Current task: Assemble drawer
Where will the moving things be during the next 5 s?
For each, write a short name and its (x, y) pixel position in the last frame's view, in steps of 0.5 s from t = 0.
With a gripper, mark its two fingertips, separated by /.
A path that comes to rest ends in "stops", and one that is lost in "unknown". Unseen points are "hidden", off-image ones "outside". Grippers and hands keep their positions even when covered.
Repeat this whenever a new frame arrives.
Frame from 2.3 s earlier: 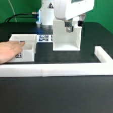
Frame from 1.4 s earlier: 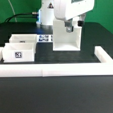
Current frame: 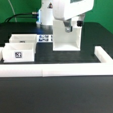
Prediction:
white drawer housing box: (67, 34) (67, 34) (67, 34) (67, 34) (67, 34) (67, 34) (67, 34) (67, 34) (66, 34) (66, 34) (66, 39)
gripper: (70, 31)/(79, 26) (67, 21)/(81, 18) (67, 20)/(81, 17) (67, 16)/(84, 15) (68, 17)/(85, 15) (68, 21)/(84, 19) (71, 23)/(87, 21) (78, 22)/(79, 22) (78, 22)/(79, 22) (78, 22)/(79, 22) (80, 27)/(81, 27)

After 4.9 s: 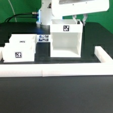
white drawer housing box: (66, 38) (67, 42) (67, 45) (70, 44) (72, 44) (78, 42) (83, 42) (87, 43) (90, 45) (91, 46) (92, 47)
gripper: (80, 26)/(81, 26) (82, 31)/(83, 31) (84, 32)/(85, 32) (85, 32)/(86, 31) (88, 32)/(89, 32) (88, 33)/(89, 33) (92, 33)/(92, 33) (94, 35)/(95, 35) (98, 38)/(98, 38) (100, 40)/(100, 40) (99, 39)/(102, 40)

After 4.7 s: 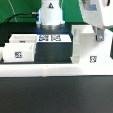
gripper: (100, 40)/(100, 40) (98, 38)/(103, 41) (94, 30)/(106, 32) (88, 23)/(100, 24) (72, 22)/(92, 20) (62, 23)/(82, 20) (47, 24)/(67, 22) (33, 29)/(52, 28) (29, 32)/(48, 30) (24, 41)/(42, 40) (23, 48)/(41, 47)

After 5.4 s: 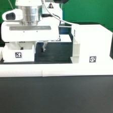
white drawer tray with knob: (19, 52) (18, 52) (18, 52) (24, 49) (29, 48) (32, 49) (38, 50) (45, 52) (50, 53) (52, 54) (54, 54)
gripper: (23, 52)/(40, 52) (27, 52)/(37, 52) (31, 52)/(33, 52) (34, 51)/(35, 51) (41, 45)/(42, 45) (41, 46)/(42, 45) (46, 48)/(47, 48) (45, 49)/(45, 48) (48, 49)/(48, 49) (47, 50)/(47, 49) (50, 50)/(50, 50)

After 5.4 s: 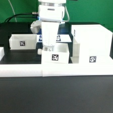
white drawer tray with knob: (55, 54) (57, 55) (60, 55) (62, 56) (64, 56) (65, 56) (66, 56) (66, 56) (68, 56) (68, 57) (68, 58)
gripper: (50, 51)/(50, 51) (53, 53)/(53, 52) (53, 53)/(53, 52) (54, 53)/(54, 53) (58, 53)/(57, 53) (57, 54)/(57, 53) (59, 53)/(59, 53) (60, 54)/(60, 53) (61, 53)/(61, 53) (61, 54)/(61, 53) (61, 56)/(61, 50)

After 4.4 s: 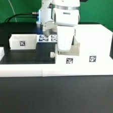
white drawer tray with knob: (69, 56) (68, 58) (68, 58) (68, 58) (68, 58) (69, 58) (70, 57) (70, 57) (71, 57) (73, 57) (73, 57)
gripper: (61, 53)/(61, 53) (61, 56)/(61, 50) (60, 51)/(60, 45) (52, 47)/(53, 41) (42, 53)/(42, 47) (48, 57)/(48, 49) (50, 57)/(53, 50) (50, 58)/(54, 50) (48, 59)/(50, 50) (57, 60)/(57, 52) (54, 61)/(54, 52)

